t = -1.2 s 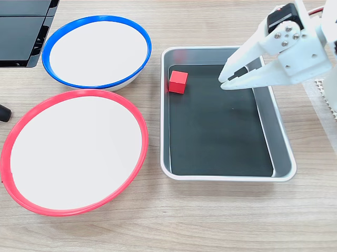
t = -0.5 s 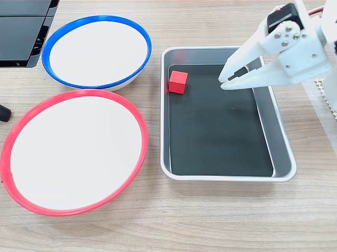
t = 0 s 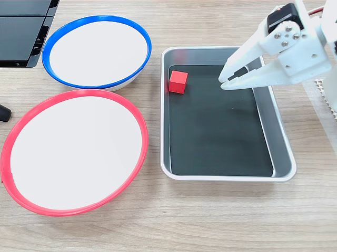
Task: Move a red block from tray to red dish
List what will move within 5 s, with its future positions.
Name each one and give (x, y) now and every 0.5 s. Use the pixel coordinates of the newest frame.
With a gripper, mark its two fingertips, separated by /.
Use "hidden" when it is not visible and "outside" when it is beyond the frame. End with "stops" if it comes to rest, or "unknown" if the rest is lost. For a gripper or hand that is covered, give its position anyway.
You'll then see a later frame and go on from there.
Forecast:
red block: (178, 82) (178, 82) (178, 82) (178, 82) (178, 82) (191, 79) (192, 79) (117, 105) (75, 139) (79, 167) (79, 167)
gripper: (226, 52)/(226, 52) (222, 16)/(222, 16) (200, 39)/(200, 39) (183, 68)/(181, 54) (174, 79)/(174, 62) (172, 86)/(172, 78) (195, 68)/(197, 62) (64, 92)/(73, 89) (34, 117)/(69, 109) outside outside

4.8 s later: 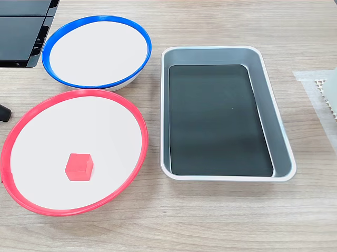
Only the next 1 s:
gripper: outside (214, 40)/(214, 40) (225, 57)/(226, 58)

